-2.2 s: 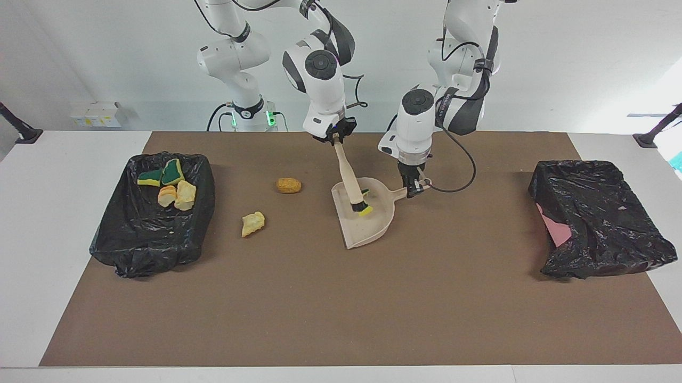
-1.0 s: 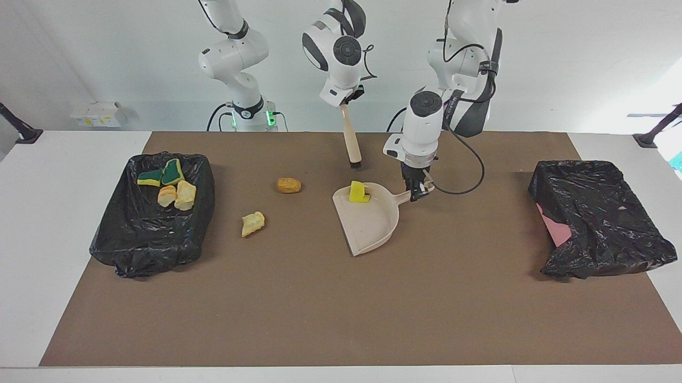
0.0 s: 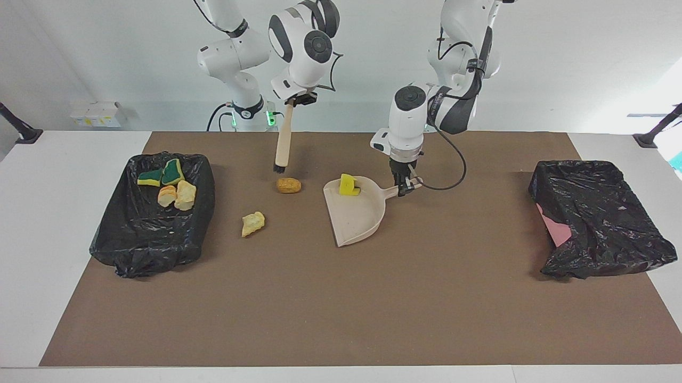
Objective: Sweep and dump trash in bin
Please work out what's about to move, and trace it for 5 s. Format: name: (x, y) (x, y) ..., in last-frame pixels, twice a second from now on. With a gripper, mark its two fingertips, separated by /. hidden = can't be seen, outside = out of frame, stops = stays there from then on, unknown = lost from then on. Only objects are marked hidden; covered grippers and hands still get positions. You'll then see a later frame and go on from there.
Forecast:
beige hand brush: (283, 139) (266, 150) (280, 175) (317, 171) (313, 182) (264, 195) (238, 204) (233, 210) (252, 213) (307, 193) (323, 184)
beige dustpan: (355, 209) (344, 196) (338, 188) (336, 189) (347, 202) (348, 206) (348, 206) (348, 203) (347, 200) (344, 201) (352, 208)
yellow sponge piece: (348, 185) (338, 174) (331, 167) (330, 168) (345, 178) (346, 182) (346, 182) (345, 179) (344, 177) (342, 177) (351, 183)
brown bread roll: (289, 185) (289, 185) (297, 186) (332, 187) (353, 194) (357, 197) (358, 196) (357, 193) (355, 192) (353, 192) (366, 199)
pale yellow bread chunk: (253, 223) (253, 223) (253, 223) (253, 223) (253, 223) (253, 223) (253, 223) (253, 223) (267, 221) (320, 200) (342, 198)
robot's left gripper: (392, 185)/(395, 192) (384, 174)/(386, 181) (377, 168)/(379, 174) (375, 170)/(378, 177) (385, 178)/(388, 185) (387, 183)/(392, 189) (388, 175)/(392, 181) (385, 171)/(390, 178) (383, 171)/(388, 178) (382, 177)/(386, 184) (391, 188)/(395, 195)
robot's right gripper: (280, 107)/(287, 109) (269, 120)/(277, 122) (285, 141)/(292, 142) (319, 137)/(326, 137) (312, 147)/(320, 147) (268, 156)/(276, 158) (232, 169)/(240, 170) (233, 177)/(241, 177) (269, 173)/(276, 172) (309, 155)/(317, 154) (309, 149)/(317, 148)

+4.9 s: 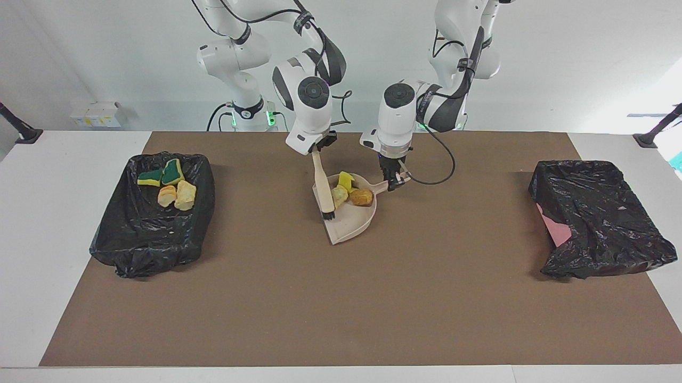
beige hand brush: (322, 186) (326, 175) (329, 163) (347, 146) (352, 145) stops
beige dustpan: (347, 206) (370, 214) (393, 222) (437, 220) (493, 210) (550, 199) (599, 194) (618, 195) (635, 197) (624, 190) (586, 195)
yellow sponge piece: (346, 182) (369, 188) (392, 195) (436, 192) (492, 182) (548, 172) (596, 165) (610, 166) (616, 173) hidden hidden
brown bread roll: (361, 197) (384, 207) (408, 218) (452, 217) (507, 209) (563, 200) (615, 192) (623, 196) (601, 212) (590, 222) (584, 227)
pale yellow bread chunk: (338, 197) (359, 204) (381, 211) (424, 209) (480, 198) (536, 187) (582, 182) (591, 186) (582, 203) (575, 206) hidden
robot's left gripper: (388, 185)/(392, 192) (403, 197)/(408, 204) (439, 200)/(443, 207) (489, 199)/(495, 207) (541, 193)/(546, 202) (604, 183)/(610, 192) (670, 170)/(677, 178) outside outside outside (625, 146)/(637, 152)
robot's right gripper: (310, 150)/(318, 149) (304, 145)/(312, 144) (322, 127)/(330, 127) (343, 114)/(350, 114) (351, 116)/(358, 116) (352, 116)/(358, 116) (347, 122)/(363, 122) (334, 144)/(353, 145) (278, 165)/(306, 170) (221, 149)/(254, 152) (208, 137)/(243, 142)

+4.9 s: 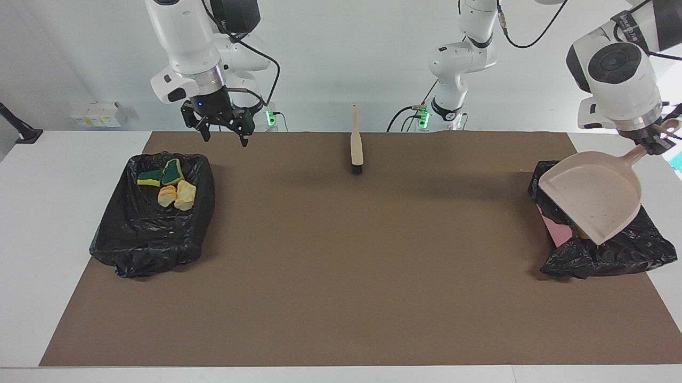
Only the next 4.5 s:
beige dustpan: (595, 193) (550, 203) (489, 210) (435, 210) (403, 222) (368, 241) stops
robot's left gripper: (645, 142)/(656, 149) (560, 157)/(571, 161) (487, 161)/(498, 163) (412, 162)/(422, 164) (367, 192)/(376, 193) (364, 197)/(373, 198) (366, 200)/(395, 200) (408, 214)/(438, 211) (463, 206)/(498, 208) (499, 188)/(535, 192)
robot's right gripper: (210, 139)/(244, 144) (190, 125)/(227, 129) (185, 119)/(223, 124) (181, 117)/(219, 122) (176, 116)/(214, 121) (174, 115)/(212, 120) (172, 115)/(209, 120) stops

